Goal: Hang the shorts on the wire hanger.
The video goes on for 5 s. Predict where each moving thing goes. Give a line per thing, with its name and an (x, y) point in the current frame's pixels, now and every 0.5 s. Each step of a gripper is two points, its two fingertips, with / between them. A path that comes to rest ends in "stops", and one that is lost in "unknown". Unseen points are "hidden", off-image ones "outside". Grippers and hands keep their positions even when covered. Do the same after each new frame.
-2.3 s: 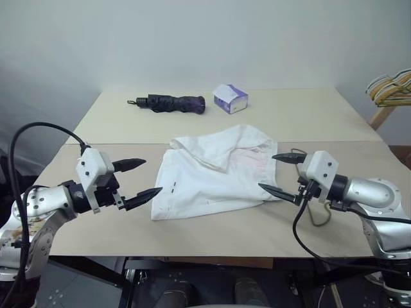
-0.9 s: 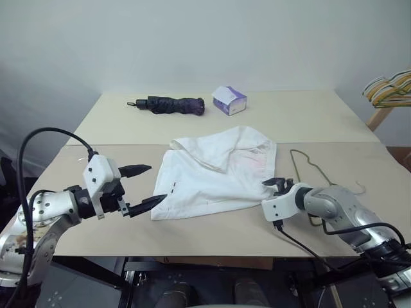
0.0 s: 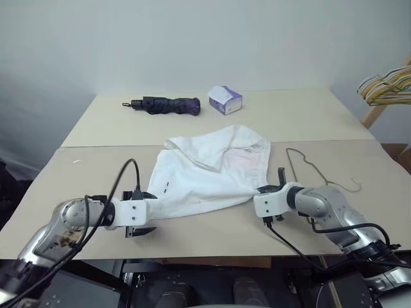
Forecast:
white shorts: (209, 172) (211, 171) (208, 169) (202, 192) (196, 129) (195, 132) (196, 157) (191, 176) (191, 192) (195, 204) (199, 206)
green wire hanger: (315, 184) (315, 185) (309, 183) (307, 182) (306, 182) (297, 178) (285, 174) (288, 175) (292, 177) (299, 180) (305, 182)
left gripper: (158, 198)/(157, 227) (166, 192)/(165, 205) (163, 193)/(163, 198) (145, 225)/(145, 230) (142, 110)/(141, 114) (140, 125)/(139, 130) (137, 182)/(137, 188) (135, 220)/(134, 226) (142, 246)/(140, 252) (147, 246)/(142, 268) (159, 190)/(160, 228)
right gripper: (256, 189)/(258, 192) (253, 187)/(255, 190) (250, 186)/(251, 189) (258, 207)/(259, 212) (259, 91)/(259, 95) (251, 102)/(252, 107) (242, 155)/(244, 160) (241, 181)/(244, 186) (248, 197)/(251, 202) (259, 208)/(263, 225) (283, 203)/(292, 224)

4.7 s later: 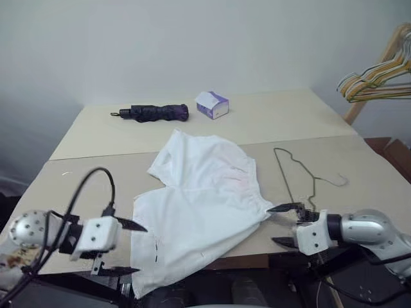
white shorts: (198, 207) (200, 205) (194, 208) (196, 207) (195, 208) (189, 210) (187, 210) (186, 210) (184, 210) (194, 208) (193, 208)
green wire hanger: (303, 182) (306, 182) (297, 181) (296, 149) (252, 116) (218, 127) (211, 127) (205, 126) (194, 136) (207, 146) (210, 149)
left gripper: (148, 231)/(141, 269) (166, 162)/(172, 200) (183, 158)/(191, 194) (176, 147)/(188, 181) (165, 131)/(180, 159) (161, 140)/(173, 159) (169, 155)/(175, 165) (178, 167)/(178, 169) (167, 171)/(167, 173) (170, 172)/(170, 176) (172, 172)/(172, 177)
right gripper: (266, 210)/(270, 239) (295, 198)/(307, 214) (295, 203)/(297, 206) (297, 176)/(299, 179) (279, 134)/(279, 137) (255, 122)/(255, 125) (248, 121)/(248, 123) (243, 118)/(243, 122) (242, 130)/(243, 147) (240, 141)/(243, 167) (241, 153)/(243, 169)

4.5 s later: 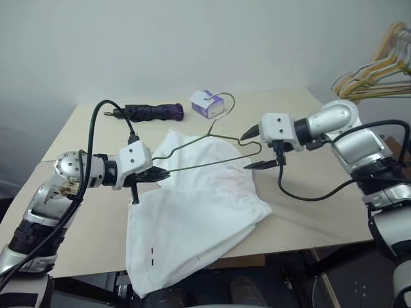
white shorts: (194, 208) (193, 208) (193, 208) (194, 208) (195, 207) (197, 206) (199, 205) (200, 205) (200, 204) (201, 202) (197, 199)
green wire hanger: (207, 146) (210, 149) (213, 151) (243, 161) (286, 182) (302, 190) (298, 189) (288, 186) (272, 177) (266, 167) (258, 148)
left gripper: (170, 172)/(170, 176) (172, 172)/(172, 177) (174, 172)/(174, 178) (171, 166)/(174, 183) (170, 159)/(175, 187) (171, 159)/(176, 190) (170, 161)/(176, 193) (169, 161)/(174, 193) (167, 159)/(173, 192) (166, 158)/(172, 191) (170, 152)/(175, 184)
right gripper: (240, 141)/(243, 167) (241, 153)/(243, 169) (243, 165)/(243, 170) (263, 187)/(263, 190) (290, 218)/(290, 220) (300, 229)/(300, 231) (297, 228)/(297, 230) (290, 225)/(290, 227) (279, 214)/(279, 217) (274, 202)/(274, 205) (276, 181)/(276, 183)

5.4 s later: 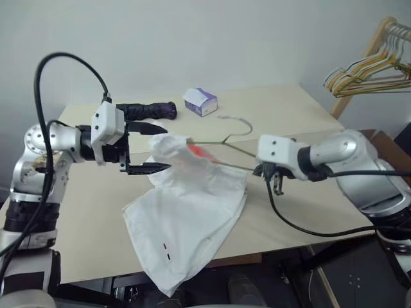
white shorts: (184, 208) (179, 214) (175, 219) (174, 217) (173, 215) (174, 214) (175, 215) (177, 215) (181, 213) (189, 209) (198, 199)
green wire hanger: (217, 151) (209, 158) (204, 161) (199, 150) (194, 139) (193, 136) (190, 143) (181, 160) (181, 167) (186, 174) (194, 162)
left gripper: (168, 132)/(171, 166) (170, 158)/(173, 176) (173, 178)/(174, 182) (170, 175)/(171, 178) (167, 172)/(168, 175) (166, 171)/(168, 174) (162, 174)/(163, 178) (152, 184)/(153, 187) (152, 188)/(153, 192) (155, 193)/(156, 196) (165, 184)/(165, 187)
right gripper: (253, 171)/(253, 175) (248, 181)/(248, 185) (244, 187)/(244, 191) (250, 181)/(244, 189) (257, 175)/(244, 188) (234, 178)/(219, 188) (224, 180)/(218, 184) (233, 176)/(232, 178) (237, 172)/(237, 174) (239, 165)/(238, 166) (247, 151)/(243, 160)

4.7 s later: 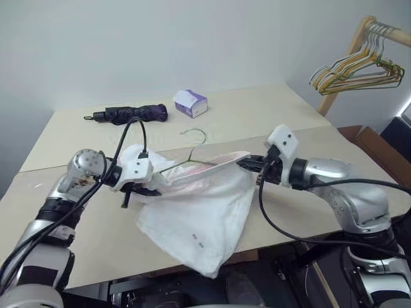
white shorts: (193, 203) (202, 196) (212, 190) (218, 190) (219, 193) (225, 198) (257, 188) (320, 170) (360, 169) (372, 178) (370, 182)
green wire hanger: (190, 171) (196, 156) (203, 145) (210, 145) (212, 146) (237, 144) (304, 137) (372, 127) hidden hidden hidden
left gripper: (161, 191)/(162, 194) (167, 179)/(168, 183) (174, 169)/(174, 173) (180, 168)/(181, 172) (177, 161)/(179, 171) (172, 128)/(178, 159) (182, 86)/(196, 112) (200, 77)/(219, 96) (197, 75)/(219, 95) (197, 72)/(219, 94) (199, 71)/(221, 95)
right gripper: (238, 161)/(236, 163) (253, 145)/(248, 159) (261, 134)/(255, 159) (248, 149)/(245, 172) (251, 169)/(250, 172) (263, 184)/(261, 187) (301, 183)/(300, 186) (363, 164)/(363, 168) (393, 151)/(392, 154) outside outside

